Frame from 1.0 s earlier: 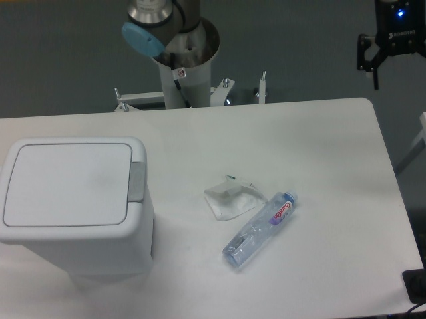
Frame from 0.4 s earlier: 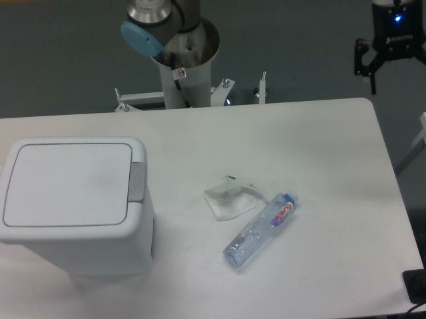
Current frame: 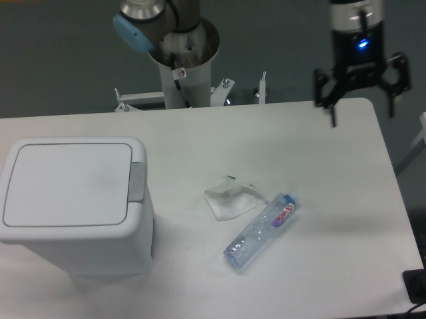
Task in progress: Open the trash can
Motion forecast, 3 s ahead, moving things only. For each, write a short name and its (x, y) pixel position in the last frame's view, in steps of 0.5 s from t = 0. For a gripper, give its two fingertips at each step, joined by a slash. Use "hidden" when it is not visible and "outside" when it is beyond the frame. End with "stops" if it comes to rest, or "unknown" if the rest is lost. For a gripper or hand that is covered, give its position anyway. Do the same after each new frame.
white trash can lid: (68, 184) (68, 184) (68, 184) (68, 184) (68, 184) (50, 176) (13, 159)
gripper: (397, 109)/(345, 119) (271, 155)/(222, 164) (198, 170)/(148, 174) (192, 178)/(142, 181) (192, 180)/(143, 183) stops

